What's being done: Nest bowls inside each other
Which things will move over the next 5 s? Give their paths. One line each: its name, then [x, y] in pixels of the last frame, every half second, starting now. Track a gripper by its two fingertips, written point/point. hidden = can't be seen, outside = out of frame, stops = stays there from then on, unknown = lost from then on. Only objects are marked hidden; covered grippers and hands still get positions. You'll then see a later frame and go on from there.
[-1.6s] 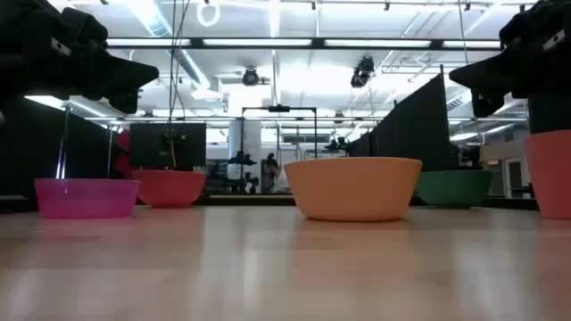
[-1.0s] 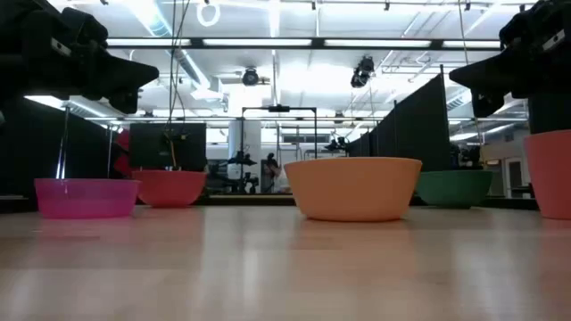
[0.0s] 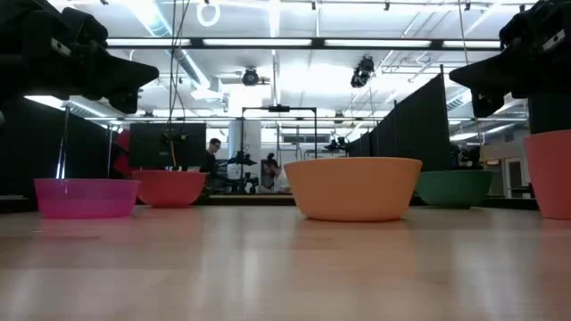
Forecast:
robot's left gripper: [157, 73]/[157, 72] [157, 73]/[157, 72] [157, 73]/[156, 72] [157, 71]/[157, 71] [158, 65]/[158, 65] [159, 39]/[159, 39] [156, 16]/[156, 16] [158, 14]/[158, 14] [163, 56]/[163, 56] [159, 96]/[159, 96] [170, 99]/[173, 100]
robot's right gripper: [450, 77]/[450, 77] [450, 77]/[450, 77] [450, 77]/[450, 77] [450, 77]/[450, 77] [449, 73]/[449, 73] [450, 35]/[450, 35] outside outside [413, 20]/[413, 20] [396, 36]/[396, 36] [396, 28]/[396, 28]

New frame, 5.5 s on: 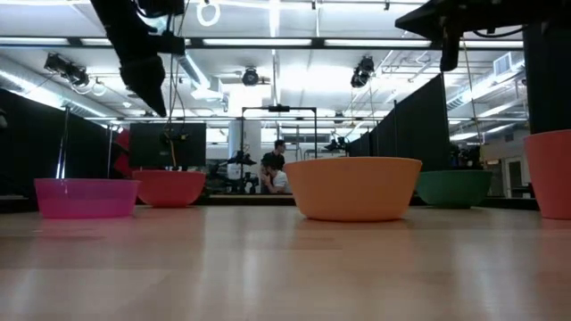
red bowl: [169, 189] [169, 189] [169, 189] [169, 189] [173, 178] [191, 145] [268, 77] [307, 91] [336, 112] [343, 154] [317, 176]
orange bowl: [352, 189] [352, 189] [352, 189] [352, 189] [352, 189] [352, 189] [352, 189] [352, 189] [352, 189] [348, 189] [318, 189]
robot's left gripper: [164, 110]/[166, 118] [166, 145]/[165, 154] [162, 169]/[162, 175] [162, 178]/[163, 184] [165, 185]/[165, 185] [212, 124]/[212, 124] [254, 60]/[254, 60] [280, 80]/[280, 80] [309, 107]/[309, 107] [308, 142]/[308, 142] [277, 177]/[277, 177]

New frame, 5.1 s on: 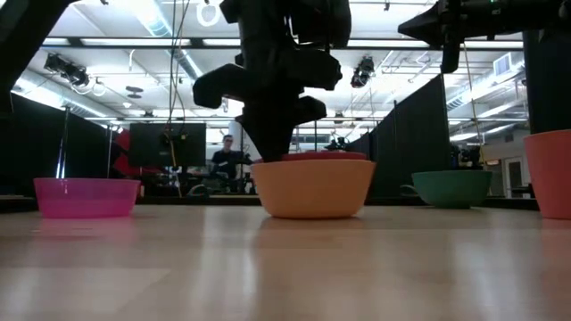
red bowl: [311, 180] [295, 181] [293, 177] [294, 177] [295, 180] stops
orange bowl: [312, 189] [299, 189] stops
robot's left gripper: [277, 177]/[277, 177] [267, 177]/[267, 177] [285, 162]/[280, 161] [323, 96]/[320, 94] [333, 78]/[334, 75] [313, 80]/[317, 76] [292, 71]/[300, 65] [294, 54]/[304, 43] [319, 51]/[331, 37] [262, 44]/[275, 28] [249, 43]/[261, 25]
robot's right gripper: [397, 29]/[397, 29] [397, 30]/[397, 30] [397, 33]/[397, 33] [397, 47]/[397, 47] [413, 75]/[413, 75] [425, 106]/[428, 107] [432, 137]/[445, 143] [432, 153]/[443, 157] [430, 153]/[441, 158] [429, 151]/[439, 157] [436, 158]/[446, 163]

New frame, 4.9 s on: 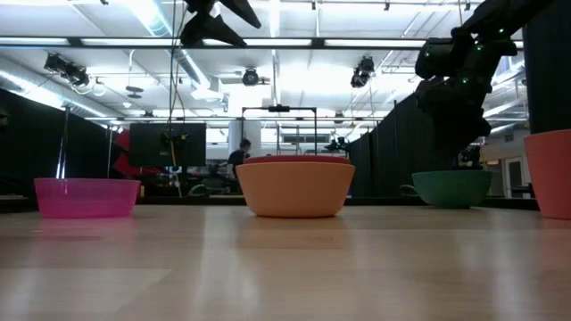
green bowl: [452, 189] [452, 189] [452, 189] [414, 152] [376, 115] [338, 78] [329, 98] [320, 118] [312, 133] [309, 133] [306, 147]
robot's left gripper: [248, 45]/[260, 27] [250, 43]/[262, 25] [250, 42]/[262, 24] [250, 42]/[262, 24] [251, 42]/[262, 24] [242, 45]/[252, 31] [217, 41]/[226, 30] [214, 43]/[222, 32] stops
robot's right gripper: [436, 156]/[446, 162] [434, 161]/[445, 165] [439, 180]/[449, 182] [430, 170]/[432, 171] [370, 87]/[370, 87] [333, 63]/[333, 63] [295, 64]/[295, 64] [305, 105]/[305, 105] [308, 112]/[308, 112] [303, 114]/[303, 114] [304, 134]/[304, 134]

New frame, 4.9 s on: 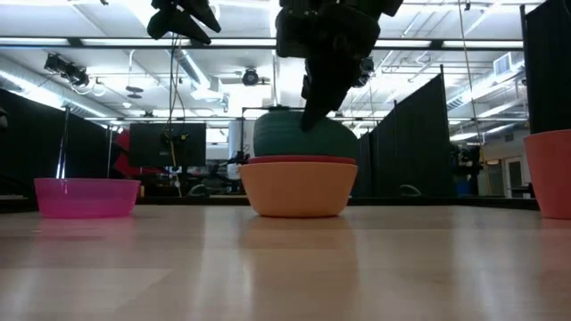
red bowl: [302, 182] [303, 182] [305, 182] [305, 182] [305, 182] [308, 182] [312, 182] stops
orange bowl: [298, 189] [300, 189] [302, 189] [302, 189] [302, 189] [306, 189] [312, 189] stops
green bowl: [306, 146] [306, 152] [305, 159] [305, 159] [305, 159] [309, 162] [313, 165] [311, 167] [314, 169] stops
robot's right gripper: [302, 131]/[302, 131] [303, 137]/[303, 138] [303, 136]/[303, 139] [298, 119]/[298, 123] [301, 115]/[300, 120] [309, 132]/[309, 134] [310, 135]/[310, 136] [308, 144]/[308, 144] [310, 152]/[310, 152] [315, 152]/[315, 152] [318, 152]/[318, 152]

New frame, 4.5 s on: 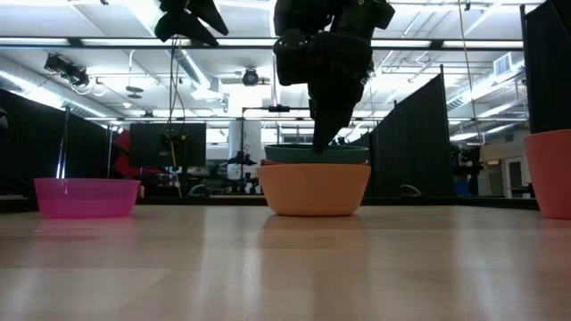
robot's left gripper: [218, 47]/[226, 37] [221, 45]/[229, 35] [221, 45]/[229, 35] [221, 45]/[229, 35] [219, 46]/[227, 37] [207, 44]/[212, 33] [156, 29]/[155, 10] [45, 44]/[24, 15] outside outside outside
robot's right gripper: [315, 152]/[315, 152] [318, 152]/[318, 152] [312, 140]/[312, 140] [308, 134]/[308, 135] [306, 112]/[308, 119] [302, 63]/[305, 71] [308, 45]/[312, 55] [313, 40]/[318, 49] stops

